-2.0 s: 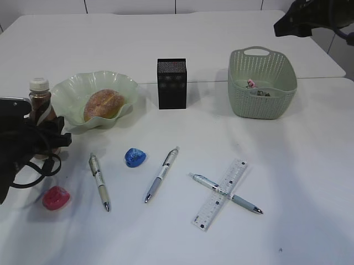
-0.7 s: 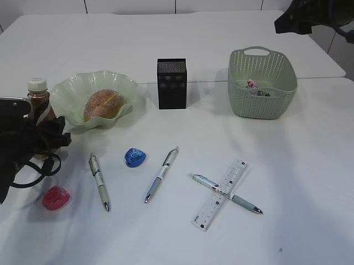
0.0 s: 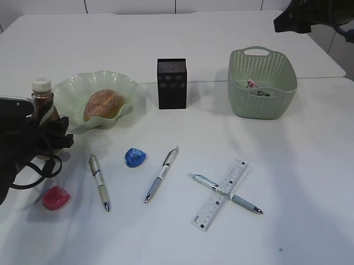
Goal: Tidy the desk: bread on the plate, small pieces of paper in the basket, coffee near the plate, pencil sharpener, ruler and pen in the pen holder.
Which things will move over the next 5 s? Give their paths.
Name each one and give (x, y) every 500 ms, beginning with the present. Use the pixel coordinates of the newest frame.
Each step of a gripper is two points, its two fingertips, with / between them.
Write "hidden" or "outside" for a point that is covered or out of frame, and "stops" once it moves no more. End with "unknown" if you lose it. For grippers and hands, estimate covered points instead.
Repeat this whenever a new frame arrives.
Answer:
robot's left gripper: (51, 121)/(73, 122) (51, 120)/(73, 122) (54, 120)/(75, 122) (55, 120)/(77, 122) (53, 115)/(78, 118) (47, 117)/(74, 120) (38, 110)/(66, 112) (22, 84)/(52, 87) (7, 75)/(39, 79) outside/(3, 72) outside
robot's right gripper: (278, 28)/(303, 22) (278, 28)/(303, 22) (278, 28)/(303, 22) (278, 27)/(303, 22) (278, 27)/(303, 21) (278, 27)/(304, 21) (278, 27)/(304, 21) (277, 28)/(303, 22) (278, 26)/(303, 20) (288, 18)/(315, 15) (313, 17)/(344, 17)

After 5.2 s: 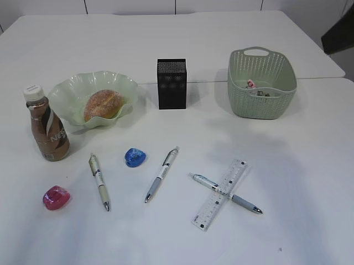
robot's left gripper: outside outside outside outside outside outside (11, 178)/(27, 194) (37, 175)/(54, 191) (41, 184)/(57, 200) (46, 184)/(62, 200) (48, 182)/(64, 197)
robot's right gripper: (325, 44)/outside (344, 77)/outside outside outside outside outside outside stops

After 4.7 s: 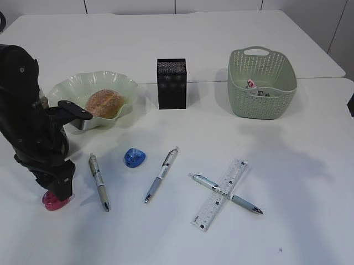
pink pencil sharpener: (56, 198) (56, 198) (56, 198) (56, 198) (56, 198) (56, 198) (56, 198) (55, 199) (55, 199) (52, 207) (64, 195)
robot's left gripper: (47, 183)/(63, 199) (49, 184)/(65, 199) (50, 190)/(66, 205) (51, 193)/(66, 208) (51, 193)/(66, 208) (53, 194)/(68, 209) (52, 194)/(64, 208) (54, 196)/(62, 205) (53, 196)/(62, 206) (50, 204)/(59, 213) (58, 179)/(69, 186)

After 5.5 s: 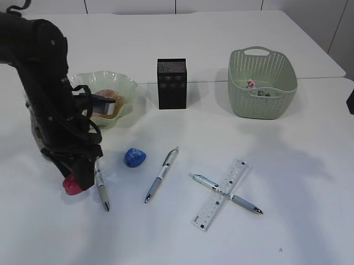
pink pencil sharpener: (75, 183) (102, 141) (128, 99) (149, 70) (166, 48) (170, 40) hidden hidden hidden hidden hidden
robot's left gripper: (72, 182)/(84, 188) (103, 151)/(114, 157) (127, 93)/(140, 98) (151, 49)/(164, 52) (167, 33)/(180, 36) (168, 28)/(181, 31) (171, 33)/(184, 36) (172, 41)/(184, 43) (172, 53)/(185, 55) (172, 52)/(184, 54) (172, 50)/(184, 52)
robot's right gripper: (352, 109)/outside (352, 109)/outside (352, 109)/outside (351, 106)/outside (348, 99)/outside (347, 95)/outside (348, 93)/outside stops

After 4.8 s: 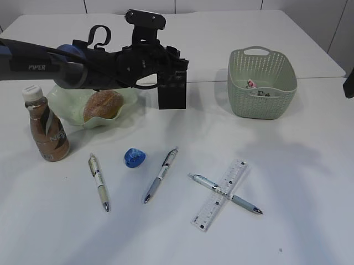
robot's left gripper: (172, 50)/(184, 52) (172, 50)/(184, 52) (173, 54)/(185, 56) (175, 50)/(187, 52) (172, 51)/(187, 53) (172, 55)/(187, 58) (172, 49)/(187, 52) (160, 53)/(174, 58) (137, 90)/(153, 93) (112, 117)/(129, 120) (116, 130)/(133, 136)
robot's right gripper: (348, 92)/outside (348, 92)/outside (348, 92)/outside (348, 92)/outside (348, 92)/outside (348, 91)/outside (349, 93)/outside (351, 98)/outside outside stops

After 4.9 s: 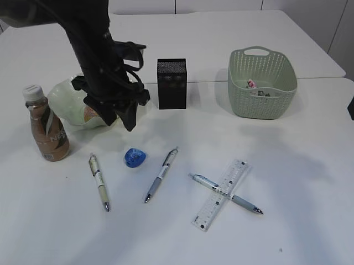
blue pencil sharpener: (135, 157) (135, 157) (135, 157) (135, 157) (135, 157) (135, 157) (135, 157) (135, 157) (137, 149) (148, 115) (154, 97)
robot's left gripper: (115, 124)/(131, 128) (114, 144)/(134, 152) (117, 150)/(136, 160) (125, 151)/(143, 160) (132, 153)/(149, 163) (133, 153)/(147, 162) (131, 153)/(144, 161) (130, 157)/(143, 165) (131, 159)/(141, 165) (143, 122)/(154, 128) (160, 77)/(171, 82)

